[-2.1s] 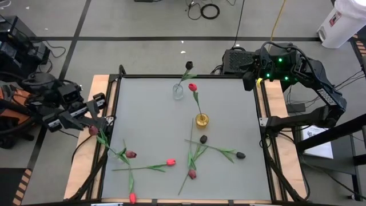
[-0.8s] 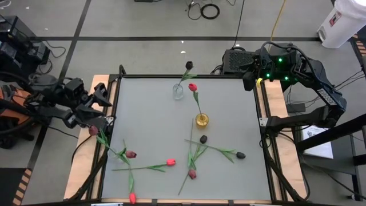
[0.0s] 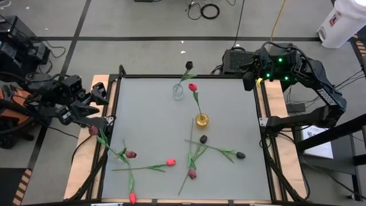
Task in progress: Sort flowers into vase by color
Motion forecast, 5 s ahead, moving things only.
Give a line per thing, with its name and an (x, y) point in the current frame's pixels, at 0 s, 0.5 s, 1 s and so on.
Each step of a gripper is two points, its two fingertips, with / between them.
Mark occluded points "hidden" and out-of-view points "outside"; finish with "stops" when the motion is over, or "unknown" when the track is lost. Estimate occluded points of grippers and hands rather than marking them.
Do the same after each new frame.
robot's left gripper: (111, 104)/(101, 111) (111, 103)/(102, 110) (117, 89)/(111, 97) (140, 88)/(139, 96) (152, 97)/(151, 106) (162, 117)/(164, 126) (159, 132)/(160, 141) (159, 139)/(160, 148) (160, 131)/(161, 140) (163, 130)/(164, 139) (162, 128)/(161, 135)

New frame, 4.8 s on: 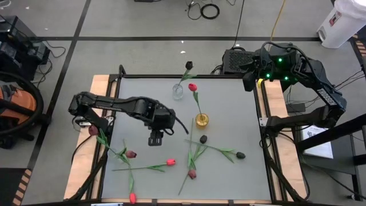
robot's left gripper: (162, 128)/(162, 136) (163, 131)/(162, 139) (163, 140)/(161, 147) (163, 148)/(161, 154) (166, 148)/(165, 155) (168, 143)/(167, 150) (167, 147)/(166, 153) (167, 155)/(166, 161) (166, 156)/(165, 163) (168, 149)/(168, 155) (168, 147)/(168, 153)

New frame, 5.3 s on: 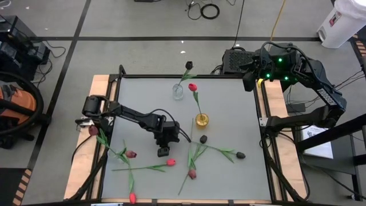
red tulip: (150, 167) (150, 167) (150, 167) (150, 167) (150, 167) (150, 167) (150, 167) (150, 169) (150, 171) (151, 174) (155, 173)
robot's left gripper: (166, 151)/(167, 157) (162, 158)/(162, 163) (160, 163)/(160, 168) (161, 160)/(162, 166) (161, 163)/(161, 169) (160, 164)/(161, 170) (161, 165)/(161, 170) (161, 167)/(161, 168) (160, 169)/(160, 169) (161, 172)/(161, 172) (165, 171)/(165, 171)

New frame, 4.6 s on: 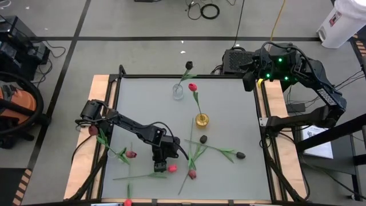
red tulip: (151, 175) (156, 172) (160, 167) (165, 164) (169, 162) (173, 159) (178, 155) (177, 150) (176, 141) (174, 131) (174, 118)
red tulip: (129, 181) (133, 181) (134, 180) stops
robot's left gripper: (162, 172)/(162, 172) (166, 170)/(166, 170) (169, 163)/(169, 163) (174, 163)/(174, 163) (177, 158)/(177, 158) (180, 156)/(180, 156) (186, 150)/(186, 150) (182, 145)/(182, 146) (178, 140)/(178, 141) (170, 133)/(170, 133) (173, 114)/(173, 114)

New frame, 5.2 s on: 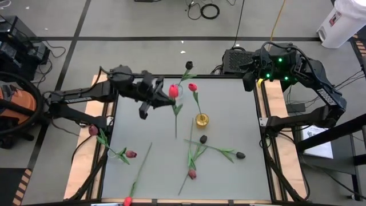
red tulip: (176, 109) (178, 90) (178, 89) (178, 89) (178, 88) (178, 88) (178, 89) (180, 89) (183, 90) (184, 91) (184, 92)
robot's left gripper: (175, 104)/(175, 104) (176, 83)/(176, 83) (176, 82)/(176, 82) (176, 81)/(175, 81) (175, 80)/(175, 80) (174, 79)/(174, 79) (174, 81)/(174, 81) (175, 82)/(175, 82) (180, 83)/(180, 83) (180, 85)/(180, 85) (181, 86)/(181, 86)
robot's right gripper: (234, 73)/(238, 68) (233, 70)/(237, 65) (231, 68)/(236, 64) (220, 70)/(222, 67) (199, 87)/(200, 81) (182, 93)/(182, 88) (179, 95)/(178, 89) (178, 93)/(178, 87) (178, 94)/(178, 88) (178, 92)/(178, 90) (179, 92)/(179, 92)

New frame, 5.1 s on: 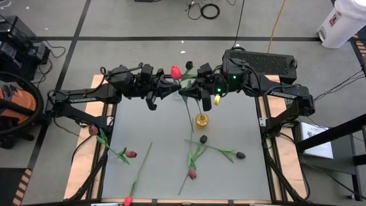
red tulip: (184, 93) (185, 93) (210, 80) (225, 83) (237, 83) (233, 88) (228, 93) (220, 96) (207, 96) stops
robot's left gripper: (181, 87)/(181, 87) (181, 89)/(180, 92) (177, 88)/(177, 92) (167, 83)/(167, 86) (157, 77)/(157, 80) stops
robot's right gripper: (179, 92)/(179, 92) (180, 90)/(180, 90) (205, 80)/(205, 80) (218, 82)/(218, 82) (240, 82)/(240, 82) (249, 86)/(249, 86) (231, 93)/(231, 93) (216, 92)/(216, 92) (204, 94)/(204, 94) stops

